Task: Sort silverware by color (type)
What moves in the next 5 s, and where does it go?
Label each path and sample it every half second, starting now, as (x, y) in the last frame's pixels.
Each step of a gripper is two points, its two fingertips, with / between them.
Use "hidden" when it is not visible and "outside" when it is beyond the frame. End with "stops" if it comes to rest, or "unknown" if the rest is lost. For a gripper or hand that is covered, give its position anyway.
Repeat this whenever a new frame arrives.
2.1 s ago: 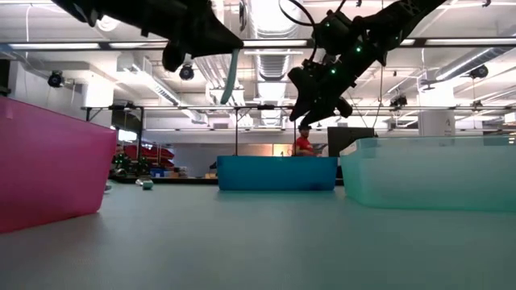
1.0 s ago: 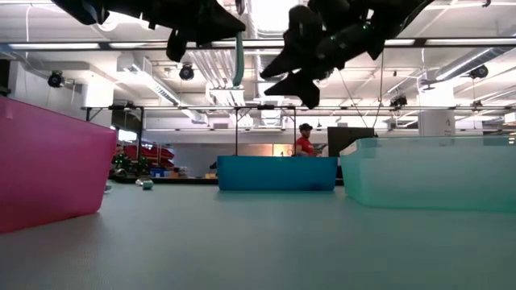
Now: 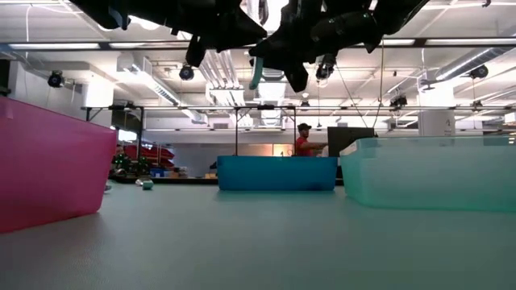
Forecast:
teal-handled spoon: (259, 43) (271, 60) (338, 95) (381, 146) (389, 160) stops
robot's left gripper: (263, 36)/(264, 34) (258, 45)/(263, 41) (215, 84)/(219, 83) (139, 123)/(142, 125) (89, 156)/(93, 159) (60, 183)/(67, 185) (67, 176)/(76, 177) (70, 174)/(81, 173) (57, 190)/(70, 189) (37, 190)/(49, 192) (42, 182)/(55, 183)
robot's right gripper: (251, 58)/(251, 64) (262, 73)/(263, 76) (343, 112)/(344, 114) (436, 135)/(436, 139) (442, 137)/(441, 147) (445, 137)/(438, 147) (442, 140)/(430, 149) (441, 142)/(426, 150) (437, 144)/(421, 151) (434, 144)/(417, 151) (428, 144)/(412, 150)

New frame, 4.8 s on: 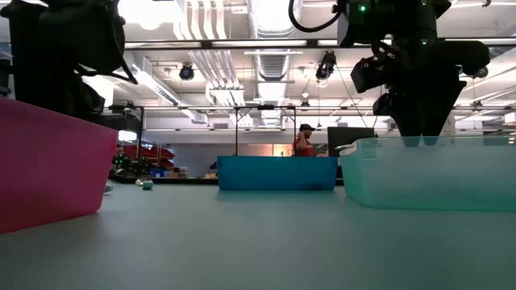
gray knife: (89, 190) (89, 190) (90, 190) (91, 190) (91, 190) (91, 190) (101, 190) stops
robot's left gripper: (43, 183)/(56, 184) (42, 196)/(57, 196) (14, 189)/(29, 191) (35, 179)/(50, 180) (31, 192)/(46, 192) (32, 193)/(47, 193) (42, 198)/(44, 198) (88, 160)/(88, 160) (78, 70)/(78, 70) outside outside
robot's right gripper: (431, 144)/(414, 151) (428, 144)/(410, 150) (425, 144)/(406, 150) (421, 143)/(402, 150) (419, 143)/(399, 149) (415, 143)/(395, 149) (414, 143)/(395, 149) (412, 142)/(395, 149) (398, 140)/(385, 147) (392, 139)/(386, 147) (375, 134)/(374, 145)

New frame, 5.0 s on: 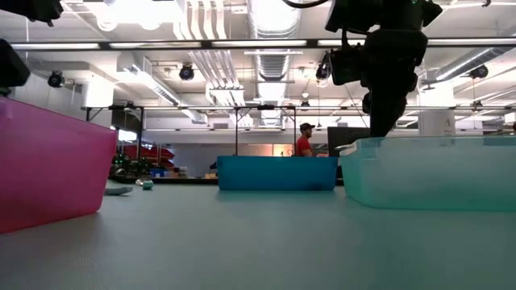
gray knife: (99, 192) (99, 192) (99, 192) (99, 192) (99, 192) (99, 192) (99, 192) (116, 165) (145, 119) (173, 74) (204, 73)
robot's left gripper: outside (20, 95)/(7, 90) (98, 157)/(95, 157) (103, 162)/(100, 161) (122, 162)/(121, 162) (115, 183)/(114, 183) (115, 194)/(109, 196) (110, 200)/(109, 200) (135, 146)/(135, 145) (189, 62)/(190, 61) (228, 55)/(229, 54)
robot's right gripper: (375, 134)/(374, 145) (373, 134)/(375, 145) (373, 134)/(375, 145) (373, 134)/(374, 145) (373, 134)/(374, 145) (368, 132)/(370, 143) (368, 132)/(370, 143) (367, 132)/(369, 143) (363, 130)/(365, 142) (367, 134)/(346, 136) (305, 99)/(299, 110)

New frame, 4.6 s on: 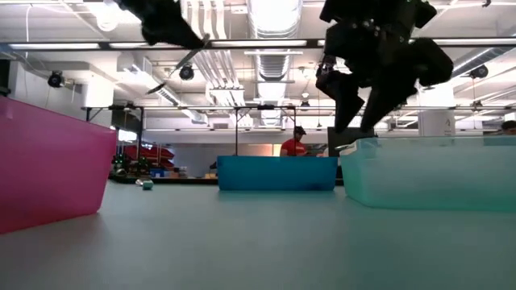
gray knife: (179, 65) (211, 74) (242, 84) (248, 86) (250, 84) (255, 86) (281, 118) hidden hidden hidden hidden
teal-handled spoon: (145, 184) (145, 184) (145, 184) (145, 184) (145, 184) (145, 184) (145, 184) (145, 184) (145, 184) (145, 184) (156, 184)
robot's left gripper: (199, 51)/(199, 50) (236, 59)/(237, 58) (254, 70)/(255, 69) (254, 65)/(256, 63) (257, 62)/(258, 60) (257, 63)/(258, 60) (236, 89)/(244, 87) (188, 120)/(195, 122) (158, 150)/(169, 151) (143, 180)/(157, 182) (143, 193)/(150, 194)
robot's right gripper: (363, 132)/(340, 133) (301, 95)/(298, 109) (273, 89)/(283, 97) (250, 75)/(257, 90) (246, 69)/(252, 84) (250, 76)/(251, 78) (277, 114)/(278, 115) (287, 139)/(292, 140) (283, 132)/(292, 135) (284, 135)/(293, 137) (287, 138)/(295, 140)

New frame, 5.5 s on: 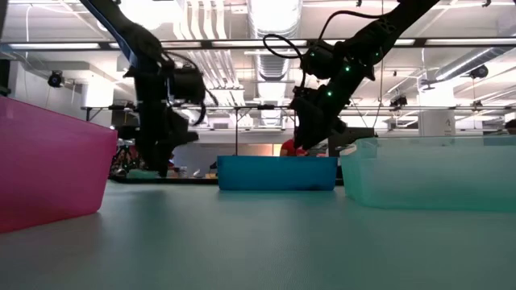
teal-handled spoon: (162, 174) (212, 125) (231, 104) (242, 91) (249, 94) (317, 95) (381, 105) (416, 128) hidden hidden hidden
robot's left gripper: (155, 178)/(158, 178) (210, 125)/(212, 125) (229, 107)/(231, 106) (242, 91)/(244, 89) (241, 92)/(246, 87) (223, 113)/(227, 111) (205, 122)/(209, 120) (201, 112)/(205, 109) (182, 86)/(186, 83) (145, 47)/(147, 41) (127, 73)/(130, 67)
robot's right gripper: (297, 147)/(304, 148) (259, 112)/(267, 122) (241, 86)/(248, 98) (240, 80)/(247, 91) (244, 83)/(244, 83) (295, 94)/(296, 95) (371, 117)/(371, 117) (409, 139)/(409, 140) (440, 134)/(439, 139) (390, 86)/(388, 90) (372, 86)/(370, 91)

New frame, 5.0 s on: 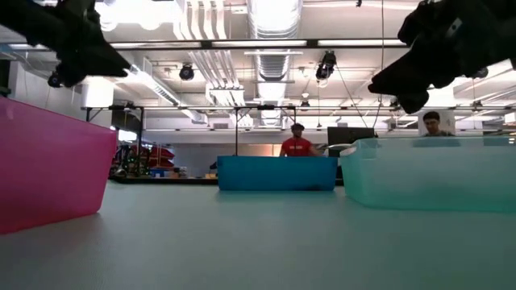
robot's left gripper: (127, 73)/(130, 67) (140, 90)/(141, 82) (144, 98)/(143, 91) (142, 113)/(143, 105) (142, 118)/(142, 110) (135, 120)/(136, 113) (130, 120)/(134, 114) (138, 106)/(140, 100) (140, 106)/(142, 98) (140, 86)/(140, 77) (140, 80)/(140, 71)
robot's right gripper: (372, 86)/(370, 91) (375, 94)/(373, 99) (378, 103)/(376, 108) (378, 107)/(377, 112) stops

